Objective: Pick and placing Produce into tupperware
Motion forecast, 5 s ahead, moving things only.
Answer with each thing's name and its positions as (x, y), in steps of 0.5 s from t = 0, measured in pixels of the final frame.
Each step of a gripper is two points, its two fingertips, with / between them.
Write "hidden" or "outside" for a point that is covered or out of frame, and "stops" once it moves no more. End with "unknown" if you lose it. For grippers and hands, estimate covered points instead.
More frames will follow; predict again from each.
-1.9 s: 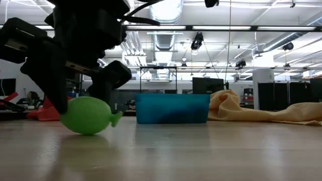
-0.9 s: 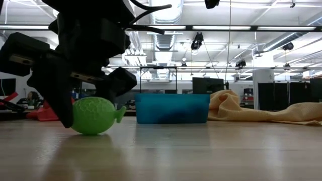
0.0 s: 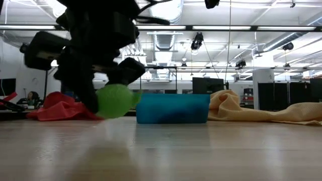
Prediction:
green toy fruit: (115, 101) (152, 64) (167, 60) hidden hidden hidden hidden hidden hidden hidden hidden
robot's left gripper: (121, 105)/(99, 104) (153, 67)/(142, 70) (165, 62)/(161, 66) (170, 82)/(166, 86) (174, 78)/(173, 83) (171, 41)/(170, 43) outside outside outside (75, 29)/(75, 29) (80, 52)/(80, 52)

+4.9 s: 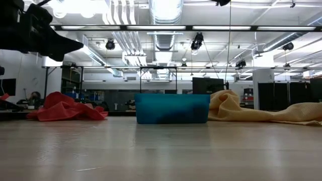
robot's left gripper: (80, 49)/(80, 49) (81, 54)/(81, 54) (82, 56)/(82, 56) (82, 56)/(82, 56) (82, 56)/(82, 56) (82, 56)/(82, 56) (81, 55)/(81, 55) (81, 56)/(81, 56) (81, 54)/(81, 54) stops
robot's right gripper: outside outside (218, 14)/(218, 14) (235, 37)/(235, 37) (237, 42)/(237, 42) (248, 47)/(248, 47) (251, 50)/(251, 50) stops

